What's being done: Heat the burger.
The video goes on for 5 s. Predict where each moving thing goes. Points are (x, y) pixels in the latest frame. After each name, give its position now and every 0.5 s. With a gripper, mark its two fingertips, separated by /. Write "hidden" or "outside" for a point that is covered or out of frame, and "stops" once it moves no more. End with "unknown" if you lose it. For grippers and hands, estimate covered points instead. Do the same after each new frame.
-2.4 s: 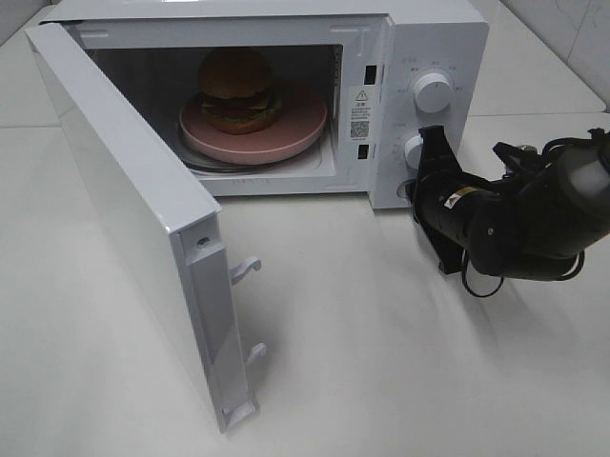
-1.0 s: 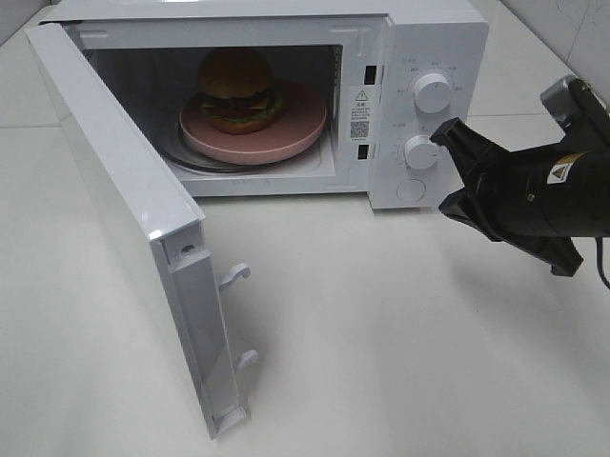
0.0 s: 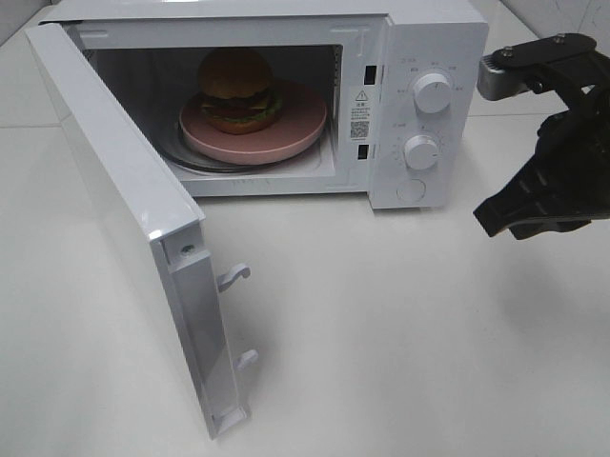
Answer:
right gripper: (512, 231)/(518, 237) (514, 220)/(518, 226) (501, 247)/(505, 253) (459, 244)/(462, 249) (380, 211)/(383, 217) (313, 181)/(317, 199) (274, 155)/(279, 192) (265, 147)/(269, 189) (262, 145)/(266, 188) (258, 151)/(261, 180) (261, 156)/(263, 175)

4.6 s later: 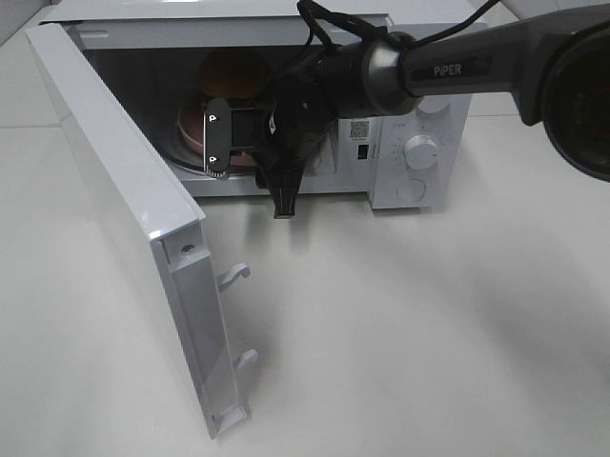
burger: (238, 91) (243, 92) (244, 95) (237, 105) (229, 121) (227, 122) (249, 124) (290, 130) (344, 143) (435, 137) (547, 114)
pink plate: (252, 123) (255, 125) (257, 128) (255, 140) (252, 156) (250, 158) (270, 162) (311, 173) (368, 194) (451, 194) (545, 174)
right gripper: (257, 152)/(260, 179) (262, 157)/(264, 174) (265, 161)/(267, 173) (272, 170)/(274, 181) (285, 181)/(288, 192) (294, 184)/(298, 195) (319, 196)/(324, 208) (363, 215)/(370, 231) (419, 245)/(429, 266) outside outside

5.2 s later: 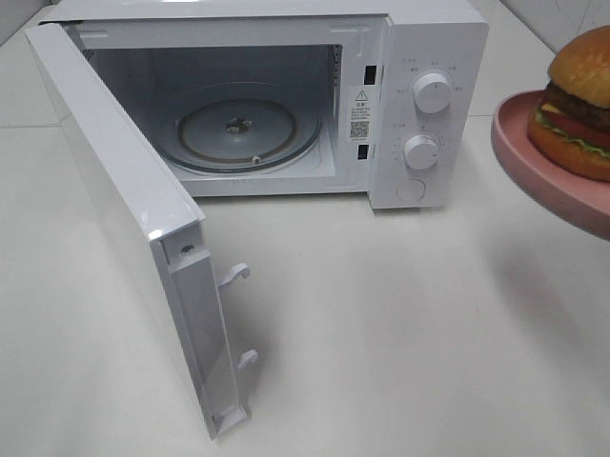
pink plate: (583, 167) (597, 141) hidden hidden hidden hidden hidden (606, 327) (602, 320) (597, 314) (596, 312)
right gripper: outside outside outside outside outside outside outside (578, 343)/(581, 361) (569, 332)/(569, 353) (563, 308)/(556, 330) outside

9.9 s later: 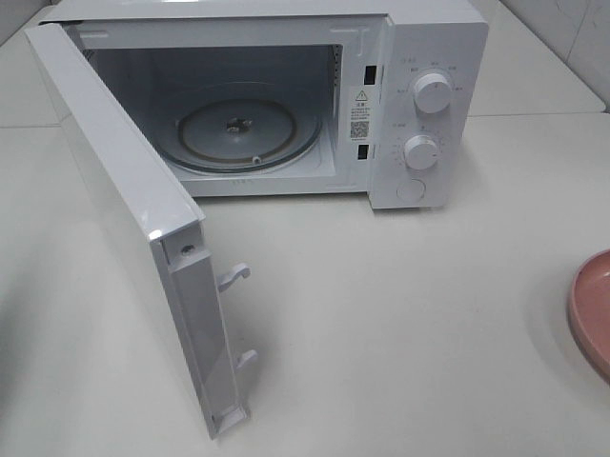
white microwave door: (137, 213) (137, 213) (137, 213) (137, 213) (159, 204) (207, 164) (226, 130) (224, 126) (222, 122) stops
left gripper: outside outside outside (57, 147)/(54, 136) (79, 147)/(76, 137) (119, 140)/(116, 129) (159, 121)/(156, 111) (206, 121)/(203, 112) (253, 122)/(250, 114) (263, 126)/(259, 120) (264, 128)/(260, 122)

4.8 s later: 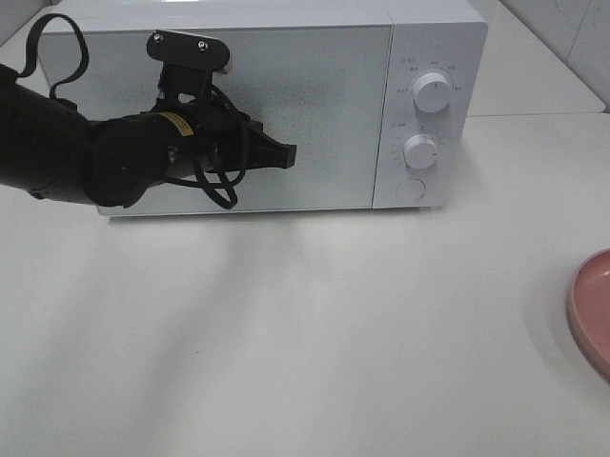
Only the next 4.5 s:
left gripper: (263, 129)/(259, 124) (275, 132)/(270, 126) (322, 166)/(317, 158) (276, 263)/(269, 260) (160, 285)/(152, 285) outside outside outside outside outside

